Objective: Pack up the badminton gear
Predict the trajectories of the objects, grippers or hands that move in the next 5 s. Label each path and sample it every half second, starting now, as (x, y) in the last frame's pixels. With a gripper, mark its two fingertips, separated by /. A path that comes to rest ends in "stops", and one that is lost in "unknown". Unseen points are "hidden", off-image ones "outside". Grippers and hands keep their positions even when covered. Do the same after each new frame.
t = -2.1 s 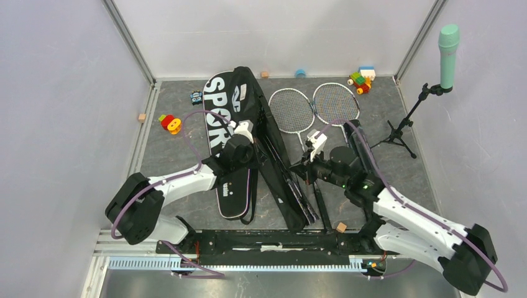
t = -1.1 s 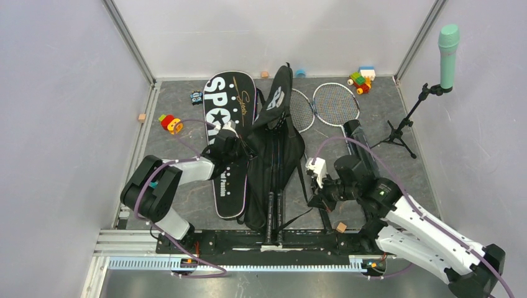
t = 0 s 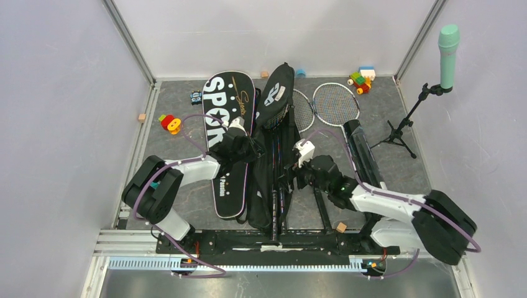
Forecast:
black Crossway racket bag: (274, 144) (268, 144) (258, 142) (259, 137) (265, 130) (267, 123) (265, 125) (263, 133) (261, 141) (259, 147) (248, 149)
black SPORT racket bag: (229, 138) (222, 139) (210, 140) (210, 140) (210, 140) (210, 140) (210, 140) (208, 141) (207, 141) (206, 142) (197, 144)
dark badminton rackets: (276, 156) (272, 154) (264, 148) (267, 145) (273, 144) (273, 141) (270, 139) (269, 145) (269, 151) (268, 155) (259, 157)
red and yellow toy: (170, 123) (169, 124) (167, 125) (167, 125) (167, 125) (167, 125) (167, 125) (167, 125) (166, 125) (166, 125) (154, 127)
small blue and black toy: (196, 97) (183, 100) (162, 105) (162, 105) (162, 105) (162, 105) (162, 105) (162, 105) (162, 105) (162, 105) (155, 107)
robot's left gripper: (264, 151)/(264, 151) (266, 154)/(266, 154) (268, 156)/(268, 156) (266, 150)/(266, 150) (266, 164)/(269, 165) (269, 177)/(269, 177) (276, 171)/(276, 171) (269, 186)/(269, 186) (269, 186)/(269, 186) (271, 185)/(271, 185) (270, 192)/(270, 192)
robot's right gripper: (278, 179)/(292, 169) (271, 165)/(272, 165) (263, 150)/(263, 150) (265, 140)/(265, 140) (275, 147)/(275, 147) (274, 145)/(274, 145) (268, 138)/(268, 138) (275, 135)/(285, 132) (280, 183)/(287, 174) (284, 212)/(289, 205) (277, 199)/(278, 199)

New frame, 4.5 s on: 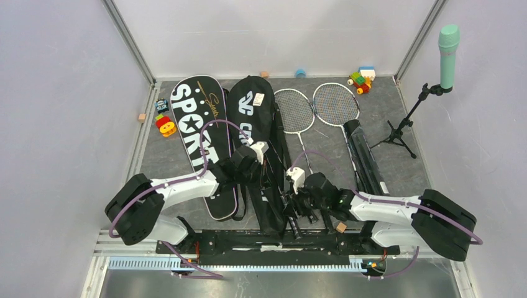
black Crossway racket bag: (259, 147) (247, 149) (235, 151) (229, 152) (225, 152) (221, 152) (232, 155) (229, 158) (227, 158) (224, 158) (211, 161)
black SPORT racket bag: (206, 142) (196, 145) (187, 148) stops
dark badminton rackets: (268, 155) (258, 158) (248, 161) (243, 161) (239, 161) (236, 161) (242, 163) (238, 166) (236, 166) (234, 167) (225, 168)
red and yellow toy: (166, 125) (153, 127) (141, 130) stops
small blue and black toy: (162, 105) (154, 107) (147, 109) stops
robot's left gripper: (271, 185)/(271, 185) (270, 192)/(270, 192) (267, 190)/(267, 190) (262, 193)/(262, 193) (261, 195)/(261, 195) (259, 195)/(259, 195) (262, 192)/(262, 192) (255, 196)/(255, 196) stops
robot's right gripper: (284, 211)/(288, 206) (277, 199)/(277, 199) (273, 197)/(274, 197) (278, 190)/(279, 189) (272, 191)/(273, 190) (266, 195)/(267, 195) (256, 206)/(261, 202) (264, 192)/(274, 175) (256, 198)/(261, 186) (256, 201)/(261, 189) (264, 200)/(265, 198)

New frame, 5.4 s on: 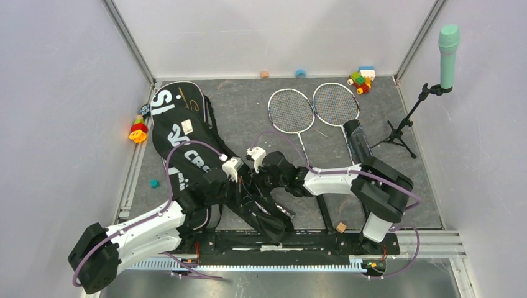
black Crossway racket bag: (209, 161) (206, 166) (246, 147) (247, 146) (245, 147) (245, 147) (245, 148) (245, 148) (245, 148) (243, 148) (249, 143)
dark badminton rackets: (221, 166) (221, 162) (256, 149) (256, 149) (255, 150) stops
robot's left gripper: (254, 199)/(254, 199) (250, 197)/(250, 197) (260, 176)/(260, 176) (260, 177)/(260, 177) (259, 180)/(259, 180) (260, 180)/(260, 180) (260, 183)/(260, 183) (259, 184)/(259, 184) (258, 184)/(258, 184) (257, 184)/(257, 184) (253, 176)/(253, 176)
robot's right gripper: (249, 189)/(251, 187) (250, 180)/(252, 178) (298, 150)/(298, 150) (295, 169)/(311, 162) (285, 187)/(293, 182) (282, 194)/(289, 188) (265, 176)/(273, 172) (257, 169)/(266, 165) (268, 170)/(278, 166) (259, 170)/(261, 170) (266, 150)/(266, 150)

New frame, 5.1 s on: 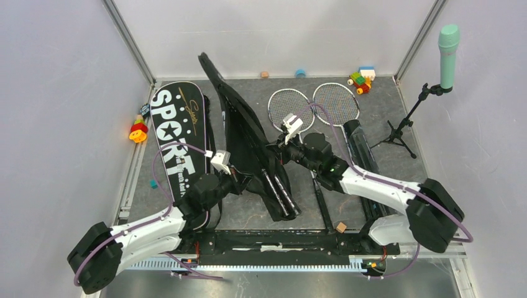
black Crossway racket bag: (251, 142) (254, 136) (262, 154) (264, 153) (266, 154) (263, 160) (261, 161) (260, 161) (257, 158) (256, 140) (267, 156)
dark badminton rackets: (254, 150) (260, 148) (263, 159) (266, 158) (267, 159) (264, 164) (263, 165) (263, 165) (260, 163) (260, 146) (269, 159)
robot's left gripper: (252, 174)/(252, 174) (239, 173)/(255, 173) (225, 165)/(243, 160) (253, 150)/(262, 149) (257, 150)/(257, 150) (259, 154)/(259, 154) (256, 157)/(256, 157) (257, 158)/(257, 158) (257, 160)/(257, 160) (258, 154)/(258, 154) (256, 163)/(256, 163)
robot's right gripper: (267, 146)/(267, 146) (265, 158)/(265, 158) (268, 167)/(268, 167) (269, 163)/(269, 163) (275, 176)/(282, 167) (279, 198)/(283, 185) (287, 216)/(293, 203) (290, 225)/(298, 213) (299, 213)/(301, 211) (300, 187)/(303, 184) (288, 181)/(304, 167)

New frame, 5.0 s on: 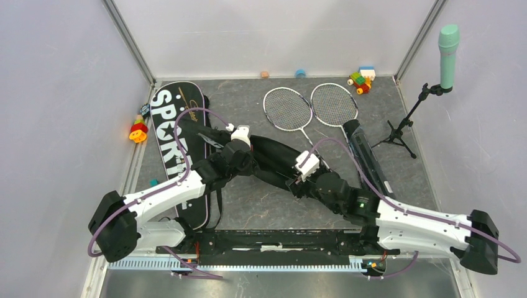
black Crossway racket bag: (268, 158) (266, 160) (265, 161) (263, 163) (263, 163) (263, 163) (267, 162) (273, 159) (260, 160) (251, 162) (254, 160)
dark badminton rackets: (270, 161) (269, 162) (268, 163) (268, 164) (268, 164) (268, 164) (270, 163) (273, 163) (263, 164) (255, 166) (257, 163)
robot's left gripper: (255, 163)/(255, 163) (255, 163)/(255, 163) (251, 164)/(251, 164) (249, 164)/(249, 164) (250, 163)/(250, 163) (250, 162)/(250, 162) (249, 162)/(249, 162) (245, 160)/(245, 160) (239, 159)/(239, 159) (241, 157)/(241, 157) (244, 153)/(244, 153)
robot's right gripper: (286, 180)/(303, 165) (295, 167)/(315, 152) (294, 158)/(295, 157) (283, 169)/(293, 152) (268, 180)/(274, 165) (262, 175)/(268, 159) (262, 165)/(263, 162) (289, 152)/(289, 152) (287, 179)/(290, 172) (282, 208)/(284, 192) (295, 208)/(301, 197)

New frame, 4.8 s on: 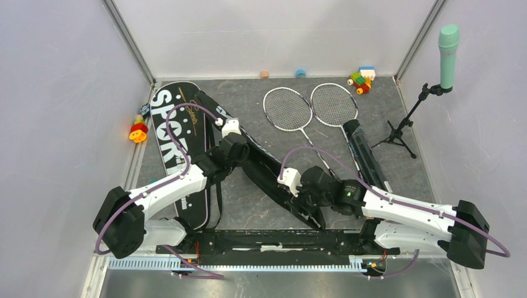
black Crossway racket bag: (254, 160) (255, 161) (257, 157) (253, 155) (248, 152) (243, 150) (254, 157) (266, 164) (273, 166) (276, 163) (278, 161)
dark badminton rackets: (257, 163) (258, 163) (259, 160) (255, 158) (251, 155) (246, 152) (258, 158) (269, 165) (276, 167) stops
robot's left gripper: (244, 153)/(244, 153) (244, 153)/(244, 153) (245, 151)/(245, 151) (240, 147)/(240, 147) (239, 153)/(239, 153) (236, 156)/(236, 156) (246, 163)/(246, 163) (255, 171)/(255, 171) (257, 170)/(257, 170) (257, 170)/(257, 170) (250, 161)/(250, 161)
robot's right gripper: (292, 211)/(297, 199) (303, 200)/(304, 198) (296, 193)/(299, 189) (283, 184)/(286, 182) (286, 178)/(290, 174) (285, 177)/(288, 172) (307, 171)/(311, 167) (289, 163)/(300, 149) (262, 179)/(267, 163) (258, 162)/(259, 160) (259, 161)/(259, 161)

